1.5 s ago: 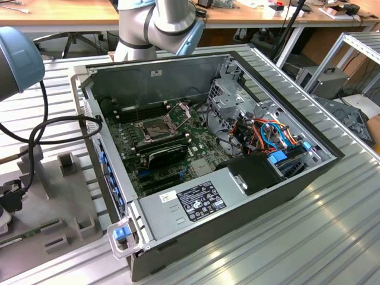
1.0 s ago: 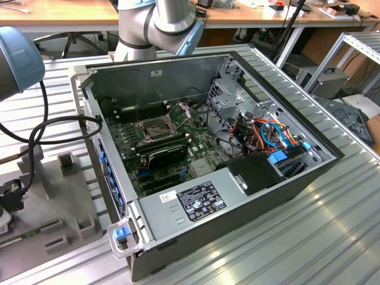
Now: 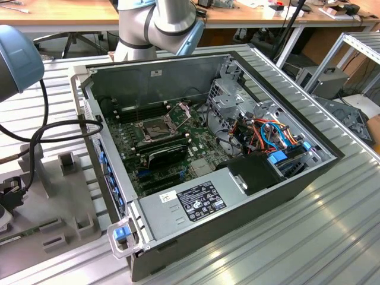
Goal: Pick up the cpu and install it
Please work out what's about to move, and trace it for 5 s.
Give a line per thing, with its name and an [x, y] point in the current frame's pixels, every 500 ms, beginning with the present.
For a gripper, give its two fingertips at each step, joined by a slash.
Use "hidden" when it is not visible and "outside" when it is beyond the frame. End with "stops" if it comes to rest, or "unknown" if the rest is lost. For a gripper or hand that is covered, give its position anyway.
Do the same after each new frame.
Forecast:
gripper: [14, 212]/outside [14, 214]/outside [13, 214]/outside [12, 213]/outside [10, 213]/outside [10, 213]/outside [10, 213]/outside [9, 214]/outside [6, 215]/outside stops

